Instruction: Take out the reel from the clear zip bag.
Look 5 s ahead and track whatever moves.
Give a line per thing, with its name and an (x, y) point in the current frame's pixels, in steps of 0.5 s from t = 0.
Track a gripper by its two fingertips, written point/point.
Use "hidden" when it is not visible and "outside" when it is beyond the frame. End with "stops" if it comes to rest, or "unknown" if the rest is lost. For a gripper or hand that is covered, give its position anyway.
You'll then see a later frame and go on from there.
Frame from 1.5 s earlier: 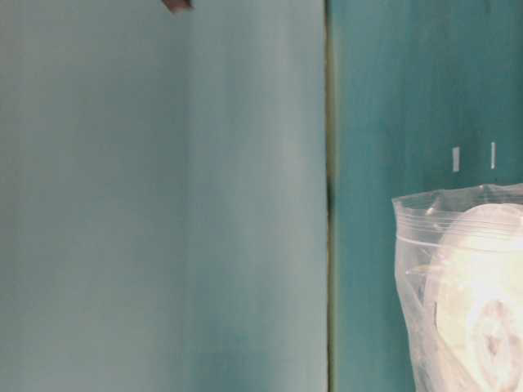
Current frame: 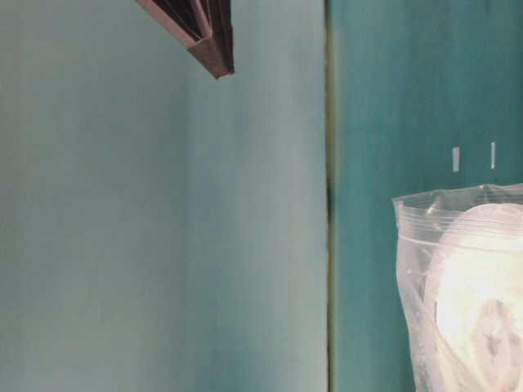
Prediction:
white plastic reel: (481, 306) (481, 306) (480, 304) (480, 302) (480, 302) (480, 301) (480, 301) (483, 305) (484, 304) (483, 300) (483, 291)
black gripper: (218, 78)/(232, 73) (222, 74)/(241, 69) (266, 65)/(287, 57) (354, 128)/(383, 94) (434, 198)/(454, 154) (451, 232)/(470, 187) (462, 249)/(482, 200) (463, 267)/(482, 214) (468, 257)/(478, 218) (478, 226)/(476, 209) (476, 213)/(474, 196)

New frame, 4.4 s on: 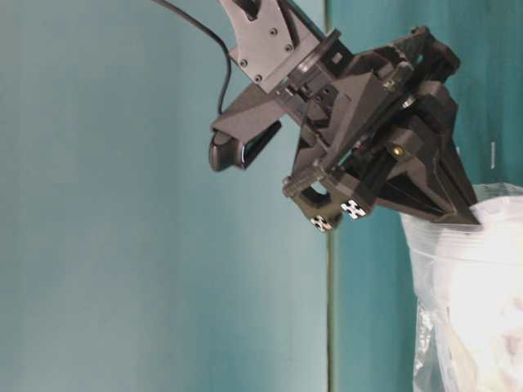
white plastic reel: (483, 301) (483, 296) (482, 269) (480, 234) (478, 198) (476, 166) (474, 133) (472, 104) (472, 89) (472, 74) (472, 64)
black gripper: (478, 227)/(476, 210) (478, 221)/(475, 203) (469, 178)/(470, 161) (466, 137)/(467, 120) (463, 99)/(465, 81) (454, 67)/(458, 53) (445, 34)/(452, 25) (438, 7)/(446, 1) outside outside outside

